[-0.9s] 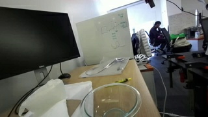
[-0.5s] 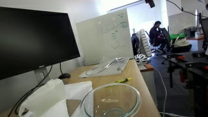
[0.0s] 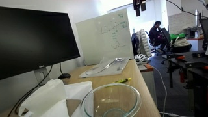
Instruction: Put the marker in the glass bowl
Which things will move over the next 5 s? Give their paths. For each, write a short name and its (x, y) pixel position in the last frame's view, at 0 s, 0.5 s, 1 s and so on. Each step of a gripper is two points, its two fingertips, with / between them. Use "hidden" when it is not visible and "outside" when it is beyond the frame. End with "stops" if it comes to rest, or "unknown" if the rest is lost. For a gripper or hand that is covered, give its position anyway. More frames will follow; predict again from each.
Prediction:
yellow highlighter marker: (119, 82) (119, 82) (119, 82) (119, 82) (119, 82) (117, 82) (113, 76) (108, 65) (103, 80) (98, 101) (99, 108)
gripper: (138, 16)/(143, 11) (130, 42)/(135, 44) (125, 57)/(131, 61) (121, 70)/(126, 74) (121, 79)/(124, 81) (121, 81)/(123, 83) (117, 76)/(118, 77) (112, 63)/(113, 64) (111, 77)/(114, 78) (103, 94)/(109, 99) (106, 71)/(118, 77)

